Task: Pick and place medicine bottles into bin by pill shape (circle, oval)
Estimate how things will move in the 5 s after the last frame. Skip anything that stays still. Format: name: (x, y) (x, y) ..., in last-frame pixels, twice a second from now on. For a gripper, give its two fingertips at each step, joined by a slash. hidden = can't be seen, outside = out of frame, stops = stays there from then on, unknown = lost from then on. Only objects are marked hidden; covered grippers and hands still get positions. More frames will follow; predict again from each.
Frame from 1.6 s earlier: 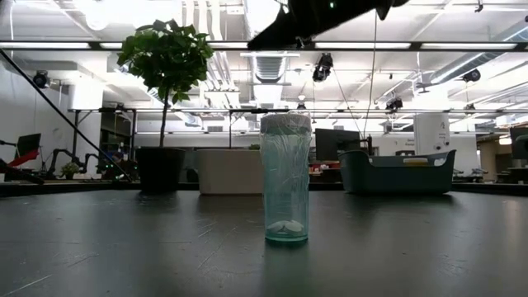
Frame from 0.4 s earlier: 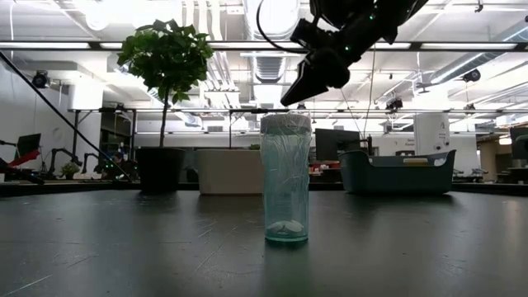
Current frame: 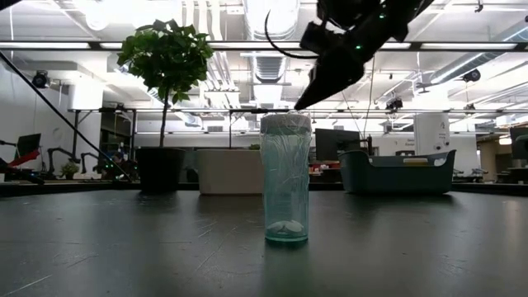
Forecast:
right gripper: (297, 111)/(295, 107) (328, 64)/(326, 60) (357, 17)/(356, 12) (360, 13)/(359, 9) (363, 10)/(362, 6) stops

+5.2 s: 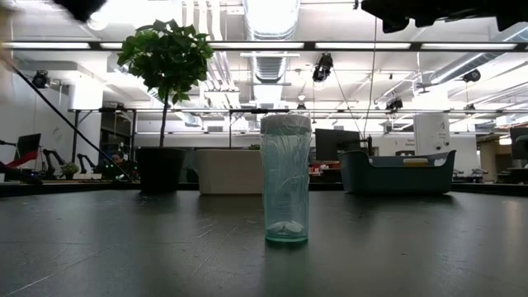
amber pill bottle: (2, 51) (172, 92) (244, 149) (250, 166) (248, 173) (250, 174) stops
left gripper: outside (179, 76)/(158, 73) (251, 139)/(232, 134) (257, 159)/(239, 153) (255, 165)/(237, 159) (257, 164)/(238, 158) outside outside outside outside (179, 40)/(172, 30)
right gripper: (362, 8)/(361, 4) (359, 13)/(358, 10) (359, 13)/(358, 10) (359, 21)/(358, 17) (361, 33)/(361, 29) (363, 37)/(362, 33) (360, 45)/(359, 41) (358, 54)/(357, 49) (334, 83)/(327, 79) (304, 119)/(291, 115) (275, 154)/(255, 150)

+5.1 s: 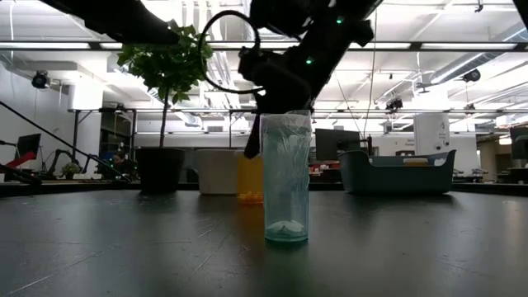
amber pill bottle: (252, 177) (273, 150) (295, 123) (317, 96) (353, 83) (370, 105) (384, 131) (383, 160) (381, 170) stops
left gripper: (179, 40)/(172, 30) (180, 35)/(172, 23) (182, 31)/(173, 15) (183, 27)/(173, 8) (185, 24)/(175, 5) (185, 25)/(175, 7) (185, 26)/(176, 7) (185, 26)/(176, 7) (185, 24)/(176, 5) (201, 26)/(191, 11) (238, 37)/(226, 31)
right gripper: (269, 161)/(248, 157) (284, 134)/(268, 130) (299, 106)/(289, 102) (314, 79)/(310, 75) (350, 67)/(357, 65) (364, 93)/(377, 89) (375, 121)/(393, 116) (373, 149)/(391, 144) (369, 156)/(386, 151) (362, 131)/(372, 126) (348, 78)/(342, 68)

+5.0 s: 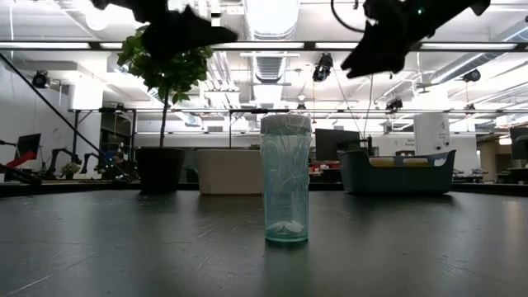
teal translucent pill bottle: (286, 178) (286, 178) (286, 178) (286, 178) (286, 178) (286, 178) (286, 178) (286, 178) (286, 178) (284, 178) (294, 112)
left gripper: (238, 37)/(226, 31) (288, 0)/(272, 0) (289, 7)/(276, 0) (290, 9)/(276, 1) (290, 10)/(276, 2) outside outside outside outside outside outside
right gripper: (348, 78)/(342, 68) (332, 40)/(334, 26) (326, 52)/(330, 37) (343, 43)/(355, 25) (361, 31)/(383, 9) (323, 44)/(346, 20) (308, 83)/(313, 63) (293, 122)/(279, 105) (283, 135)/(271, 117) (282, 140)/(274, 121) (294, 79)/(299, 76)

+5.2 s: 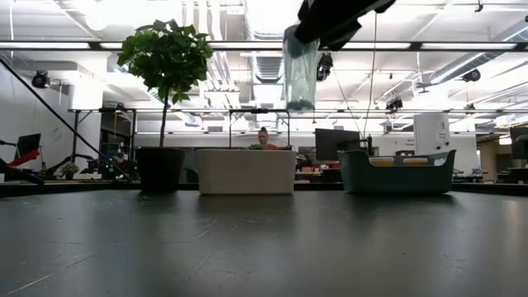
teal translucent pill bottle: (300, 68) (269, 86) hidden hidden hidden hidden hidden hidden hidden hidden hidden
right gripper: (301, 38)/(316, 45) (264, 72)/(278, 73) (256, 117)/(268, 118) (249, 158)/(261, 158) (251, 167)/(263, 167) (249, 168)/(265, 169) (247, 156)/(262, 157) (245, 141)/(258, 141) (271, 80)/(283, 87) (347, 26)/(361, 46) outside

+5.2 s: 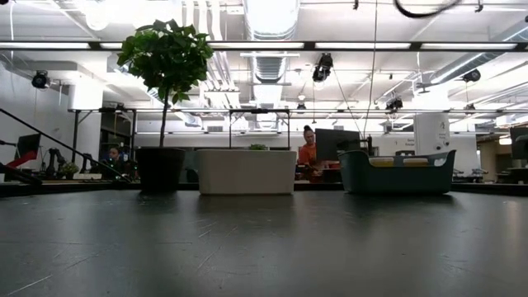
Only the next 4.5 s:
amber pill bottle: hidden hidden hidden hidden hidden hidden (424, 132) (391, 111) (352, 83) (364, 103)
right gripper: outside outside outside outside outside outside (434, 122)/(432, 108) (400, 106)/(402, 92) (354, 76)/(364, 70) (361, 94)/(373, 90)

